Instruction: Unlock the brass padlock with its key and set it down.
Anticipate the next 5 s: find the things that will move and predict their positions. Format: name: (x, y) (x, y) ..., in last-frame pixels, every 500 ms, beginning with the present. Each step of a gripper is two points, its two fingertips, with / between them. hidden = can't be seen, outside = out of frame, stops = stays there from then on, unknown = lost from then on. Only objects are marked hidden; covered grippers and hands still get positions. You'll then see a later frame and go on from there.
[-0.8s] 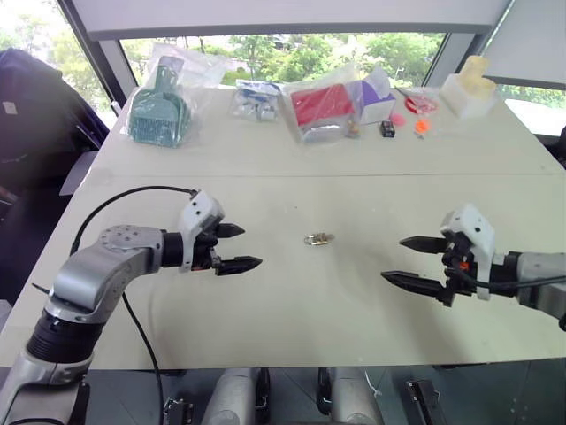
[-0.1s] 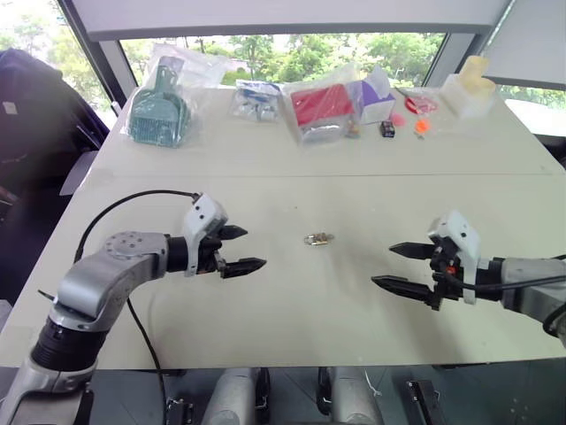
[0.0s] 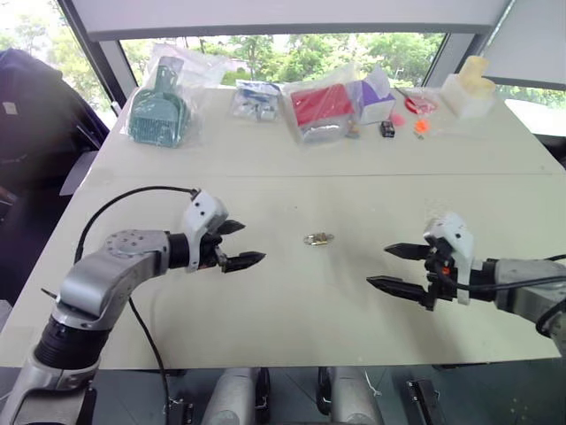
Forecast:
brass padlock: (317, 239) (321, 240) (320, 239) (320, 239) (321, 241) (339, 190) (342, 189) (347, 174) (351, 160) (355, 160) (355, 163)
small silver key: (330, 237) (334, 238) (334, 237) (333, 237) (334, 242) (356, 189) (360, 188) (365, 174) (371, 160) (374, 160) (376, 162)
left gripper: (266, 254)/(246, 226) (280, 235)/(267, 204) (323, 250)/(318, 217) (328, 253)/(326, 224) (323, 247)/(322, 233) (341, 201)/(341, 184) (346, 198)/(346, 182) (350, 184)/(351, 166) (354, 170)/(356, 151) (358, 169)/(360, 149) (359, 171)/(362, 152)
right gripper: (366, 279)/(384, 250) (359, 271)/(380, 242) (359, 264)/(384, 241) (355, 263)/(383, 242) (352, 260)/(380, 240) (355, 208)/(378, 205) (353, 185)/(360, 182) (359, 170)/(364, 168) (366, 155)/(368, 153) (375, 150)/(376, 147) (373, 157)/(382, 155)

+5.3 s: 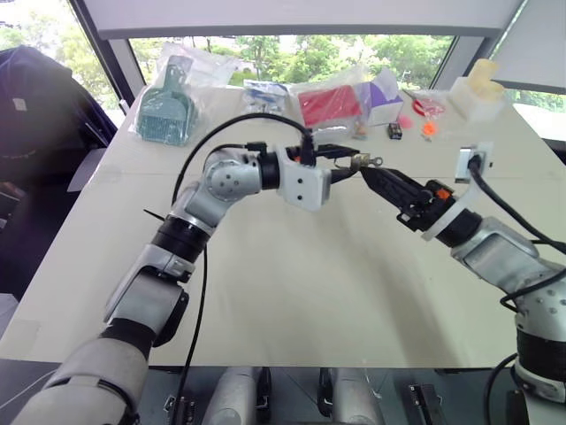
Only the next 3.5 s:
brass padlock: (354, 162) (354, 168) (351, 177) (354, 177) (348, 179) (343, 190) (351, 222) (352, 223)
left gripper: (357, 171)/(360, 151) (357, 180)/(361, 147) (355, 191)/(360, 143) (345, 182)/(339, 131) (346, 176)/(337, 127) (337, 178)/(327, 132) (298, 219)/(286, 184) (301, 236)/(287, 203)
right gripper: (361, 167)/(383, 168) (356, 169)/(369, 168) (355, 173)/(359, 171) (356, 173)/(360, 171) (350, 175)/(355, 173) (346, 188)/(351, 186) (351, 221)/(357, 218) (341, 221)/(347, 217)

